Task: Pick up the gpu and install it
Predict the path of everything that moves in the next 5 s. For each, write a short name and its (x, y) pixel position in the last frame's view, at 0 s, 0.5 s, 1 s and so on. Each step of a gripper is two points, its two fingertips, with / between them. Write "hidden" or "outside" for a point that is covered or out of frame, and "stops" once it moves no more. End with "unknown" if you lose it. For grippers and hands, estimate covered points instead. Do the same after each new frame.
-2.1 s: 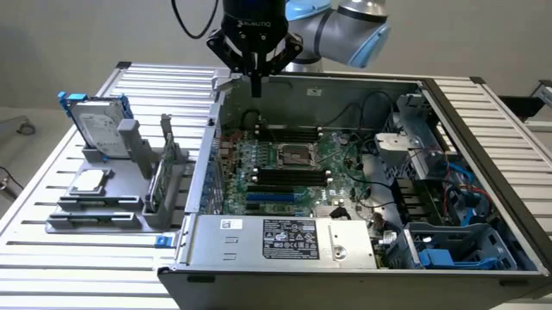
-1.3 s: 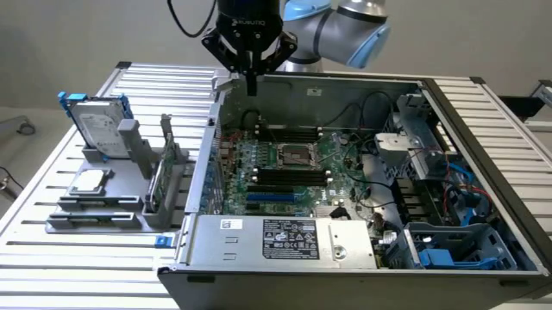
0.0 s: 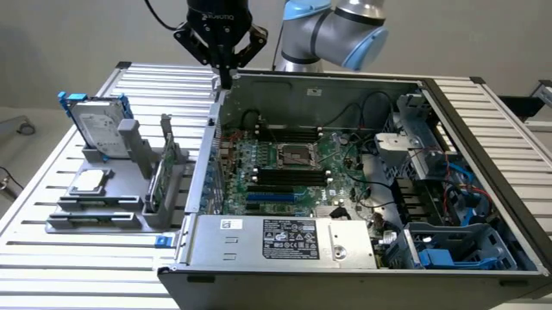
gripper: (225, 86)/(225, 86) (211, 85)/(211, 85) (197, 84)/(196, 84) (183, 83)/(182, 83) (169, 82)/(168, 82) (155, 81)/(154, 81) (147, 82)/(146, 82) (146, 82)/(146, 82) (145, 85)/(145, 85) (145, 89)/(145, 89) (147, 92)/(147, 92)

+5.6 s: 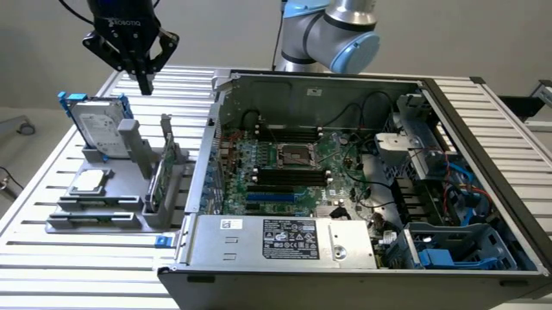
gripper: (148, 93)/(147, 93) (148, 93)/(147, 93) (148, 93)/(147, 93) (148, 93)/(147, 93) (153, 93)/(143, 93) (156, 96)/(139, 96) (155, 103)/(138, 103) (154, 111)/(137, 111) (152, 120)/(135, 120) (152, 128)/(135, 129) (152, 136)/(135, 136)

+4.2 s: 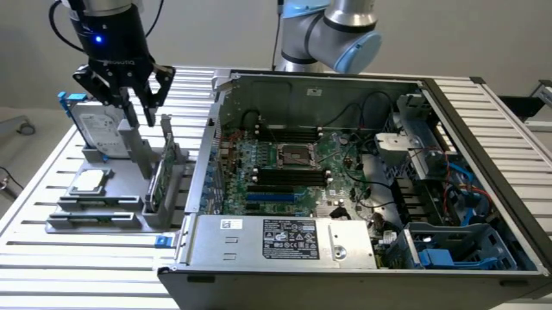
gripper: (152, 124)/(135, 124) (152, 131)/(135, 132) (152, 138)/(135, 139) (154, 144)/(138, 144) (158, 148)/(142, 148) (160, 152)/(144, 152) (161, 156)/(146, 155) (162, 159)/(147, 159) (164, 163)/(148, 162) (165, 166)/(150, 166) (166, 169)/(151, 169)

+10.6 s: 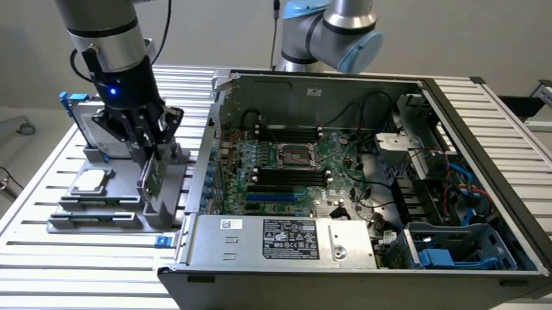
green graphics card: (154, 168) (151, 159) (148, 152) (147, 143) (151, 134) (159, 125) (172, 117) (185, 109) (200, 109) (215, 112) (232, 117)
gripper: (160, 158)/(150, 158) (156, 148)/(146, 148) (153, 139)/(142, 139) (150, 129)/(139, 129) (154, 118)/(143, 118) (163, 108)/(152, 107) (175, 96)/(163, 96) (190, 89)/(177, 89) (207, 89)/(194, 89) (224, 90)/(211, 90) (241, 96)/(228, 95)

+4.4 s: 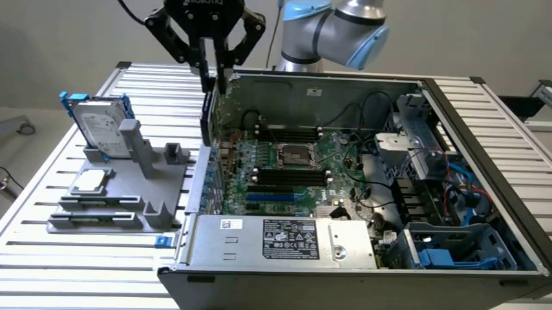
green graphics card: (212, 110) (229, 116) (247, 122) (265, 126) (276, 129) (283, 129) (291, 130) (295, 130) stops
gripper: (220, 90)/(208, 89) (237, 95)/(225, 94) (254, 100)/(242, 100) (270, 106)/(258, 105) (285, 109)/(274, 109) (298, 112)/(287, 112) stops

